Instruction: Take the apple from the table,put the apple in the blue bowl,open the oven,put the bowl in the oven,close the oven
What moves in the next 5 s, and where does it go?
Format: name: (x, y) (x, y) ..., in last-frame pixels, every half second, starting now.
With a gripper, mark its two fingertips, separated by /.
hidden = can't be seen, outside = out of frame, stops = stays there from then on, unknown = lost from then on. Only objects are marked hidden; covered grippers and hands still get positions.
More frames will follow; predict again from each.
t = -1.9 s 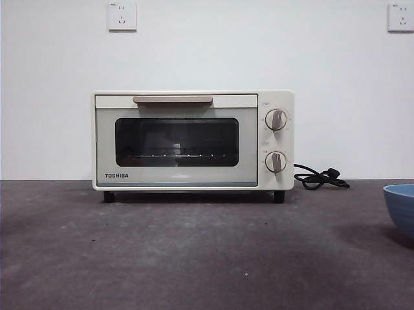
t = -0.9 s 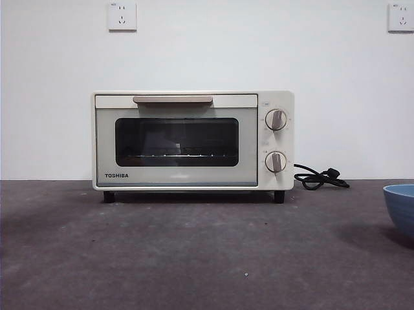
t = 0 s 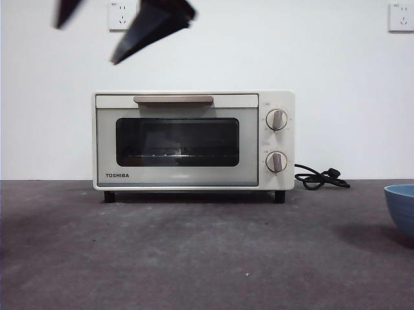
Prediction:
red apple: hidden hidden hidden hidden hidden (66, 12) hidden hidden (411, 152) hidden (413, 202)
right gripper: (57, 28)/(113, 63) (3, 111)/(39, 144) (0, 163)/(1, 191) outside outside (23, 3)/(91, 36) outside outside (396, 167)/(413, 170) (404, 193)/(413, 194) (397, 182)/(413, 184)

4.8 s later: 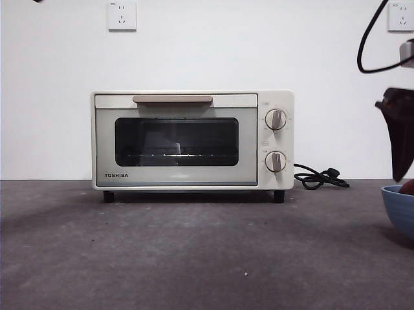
oven door with glass window: (177, 140) (177, 140) (177, 140) (177, 140) (176, 140) (175, 141) (171, 145) (165, 190) (164, 194) stops
left gripper: outside (125, 59)/(128, 55) (142, 67)/(144, 63) (158, 87)/(161, 84) (162, 96)/(166, 95) (169, 100)/(173, 98) (162, 115)/(166, 112) (148, 172)/(152, 170) (157, 164)/(161, 160) (129, 75)/(135, 71) outside

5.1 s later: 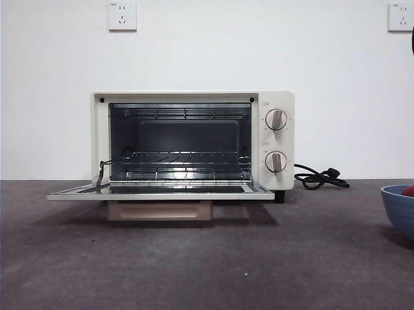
red apple: (413, 203) (413, 202) (398, 172) (245, 99) (203, 115) (210, 130) (209, 135) stops
blue bowl: (410, 212) (411, 211) (393, 184) (245, 107) (201, 121) (208, 137) (209, 141) stops
right gripper: outside outside outside (283, 108)/(287, 110) (231, 125)/(235, 126) (234, 139)/(239, 140) (231, 136)/(243, 141) (228, 136)/(243, 141) (224, 122)/(241, 128) (217, 100)/(235, 107) outside

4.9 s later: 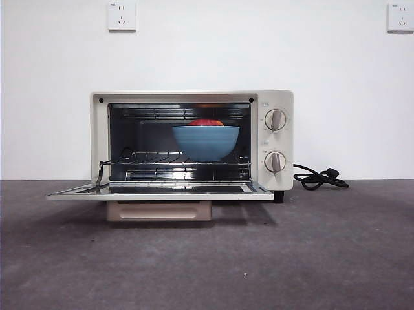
red apple: (206, 135) (206, 135) (206, 135) (206, 135) (206, 135) (207, 134) (208, 126) hidden hidden hidden hidden
blue bowl: (206, 141) (206, 141) (206, 141) (206, 141) (206, 141) (207, 140) (208, 131) (207, 131) (206, 136) stops
oven door with glass window: (164, 194) (164, 194) (164, 194) (164, 194) (164, 193) (166, 192) (170, 159) (175, 141) stops
left gripper: outside (27, 151)/(32, 146) (38, 207)/(42, 203) (40, 214)/(44, 210) (51, 210)/(54, 206) (55, 213)/(59, 208) (79, 176)/(82, 173) (104, 116)/(107, 114) (113, 82)/(116, 79) (102, 27)/(105, 24) outside

